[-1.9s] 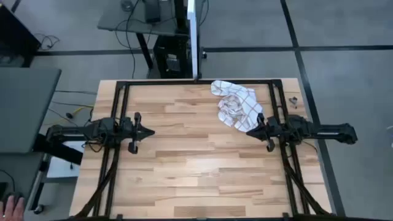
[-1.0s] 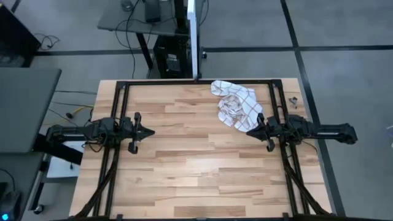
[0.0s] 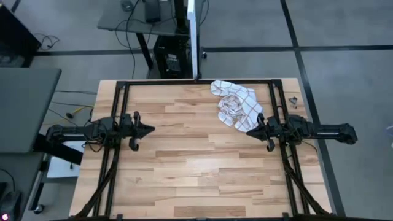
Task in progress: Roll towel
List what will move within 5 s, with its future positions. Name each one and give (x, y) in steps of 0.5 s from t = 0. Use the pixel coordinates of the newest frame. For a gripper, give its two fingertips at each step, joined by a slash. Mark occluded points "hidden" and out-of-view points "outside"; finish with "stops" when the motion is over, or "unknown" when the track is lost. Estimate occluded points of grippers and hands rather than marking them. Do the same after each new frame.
white checkered towel: (238, 106) (238, 106) (238, 106) (238, 106) (238, 106) (238, 106) (238, 106) (230, 112) (199, 134) (194, 135) (191, 136)
robot's left gripper: (155, 128)/(155, 128) (153, 120)/(153, 120) (153, 118)/(153, 118) (153, 118)/(153, 118) (153, 118)/(153, 118) (153, 118)/(153, 118) (153, 118)/(153, 118) (152, 117)/(152, 117) (152, 116)/(152, 116) (153, 117)/(153, 121) (181, 129)/(182, 134)
robot's right gripper: (246, 133)/(246, 133) (251, 127)/(251, 127) (244, 102)/(244, 102) (228, 115)/(228, 115) (223, 115)/(227, 112) (220, 111)/(224, 106) (225, 116)/(228, 112) (206, 118)/(206, 118) (182, 129)/(182, 129) (188, 130)/(189, 126) (198, 134)/(198, 130)

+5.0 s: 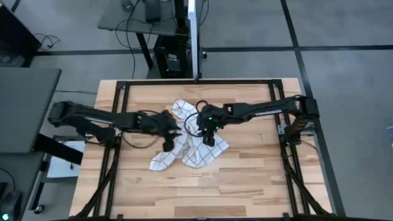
white checkered towel: (191, 136) (191, 136) (197, 139) (197, 140) (196, 140) (196, 140) (205, 134) (211, 133) (210, 134) stops
robot's left gripper: (181, 129)/(182, 134) (178, 140)/(179, 144) (169, 144)/(171, 147) (168, 145)/(170, 148) (171, 141)/(173, 144) (171, 140)/(173, 144) (168, 144)/(170, 147) (167, 145)/(169, 148) (184, 134)/(185, 138) (193, 141)/(194, 145) (194, 121)/(197, 124)
robot's right gripper: (198, 134)/(198, 130) (193, 137)/(194, 133) (218, 131)/(218, 127) (239, 104)/(241, 100) (198, 115)/(199, 113) (192, 124)/(194, 121) (216, 106)/(218, 103) (238, 87)/(240, 85) (219, 104)/(221, 102) (214, 144)/(217, 141) (210, 155)/(212, 153)

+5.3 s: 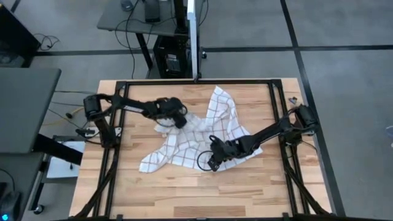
white checkered towel: (204, 136) (200, 134) (205, 136) (205, 136) (205, 139) (205, 142) (204, 144) (204, 145) stops
robot's left gripper: (179, 110)/(182, 113) (156, 92)/(159, 94) (164, 108)/(167, 110) (161, 138)/(163, 141) (169, 167)/(171, 168) (177, 167)/(179, 170) (174, 142)/(175, 145) (169, 143)/(169, 146) (170, 139)/(171, 143) (165, 157)/(165, 160) (169, 164)/(171, 167)
robot's right gripper: (212, 161)/(214, 158) (218, 167)/(220, 164) (216, 145)/(218, 142) (221, 134)/(223, 132) (218, 123)/(220, 120) (216, 124)/(218, 121) (207, 170)/(209, 167) (215, 188)/(217, 186) (221, 176)/(224, 174) (236, 137)/(239, 135) (227, 127)/(229, 124)

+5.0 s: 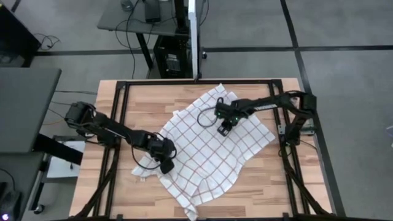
white checkered towel: (204, 148) (203, 145) (203, 146) (203, 146) (202, 145) (200, 144) (198, 142) (200, 145) (205, 152) (208, 155) (207, 154)
robot's left gripper: (169, 164)/(171, 167) (181, 174)/(183, 175) (184, 156)/(185, 159) (184, 117)/(186, 119) (187, 104)/(189, 106) (174, 98)/(177, 100) (176, 106)/(178, 108) (164, 121)/(165, 124) (156, 144)/(157, 147) (171, 134)/(172, 137) (174, 135)/(176, 137)
robot's right gripper: (227, 127)/(229, 124) (213, 112)/(215, 109) (212, 121)/(214, 118) (217, 173)/(219, 170) (219, 185)/(223, 183) (221, 190)/(225, 188) (222, 187)/(225, 185) (213, 177)/(216, 175) (232, 205)/(234, 202) (232, 171)/(235, 168) (233, 151)/(236, 148)

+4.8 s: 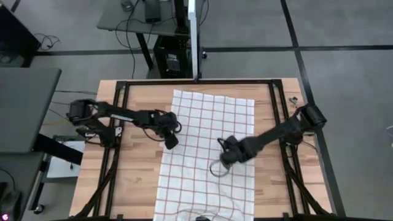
robot's left gripper: (174, 137)/(176, 140) (169, 129)/(171, 131) (165, 134)/(168, 136) (165, 129)/(168, 131) (179, 138)/(179, 141) (170, 154)/(167, 166) (167, 196)/(166, 209) (174, 213)/outside (176, 205)/(177, 217) stops
robot's right gripper: (232, 156)/(235, 153) (228, 138)/(230, 135) (226, 138)/(228, 135) (228, 147)/(230, 144) (223, 173)/(224, 169) (236, 195)/(236, 187) (250, 211)/(248, 199) (250, 212)/(249, 201) (251, 212)/(249, 201) (249, 218)/(246, 207) (249, 212)/(247, 202)

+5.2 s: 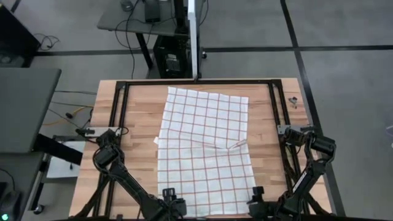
white checkered towel: (206, 154) (206, 154) (206, 157) (206, 161) (204, 167) (204, 158) (203, 150) (202, 144) (201, 139) (200, 136) (198, 134)
robot's left gripper: (177, 205)/(178, 217) (176, 206)/(176, 213) (174, 214)/(174, 215) (171, 220)/(171, 220) outside (164, 199)/(164, 199) (165, 153)/(165, 153) (165, 130)/(165, 130) (167, 112)/(167, 112) (169, 112)/(169, 112) (167, 109)/(167, 109)
robot's right gripper: (249, 211)/(248, 202) (249, 208)/(249, 204) (254, 210)/(254, 210) (259, 219)/(259, 219) outside (257, 198)/(257, 198) (247, 157)/(247, 157) (242, 134)/(242, 134) (243, 119)/(243, 119) (243, 114)/(243, 114) (239, 114)/(239, 114)

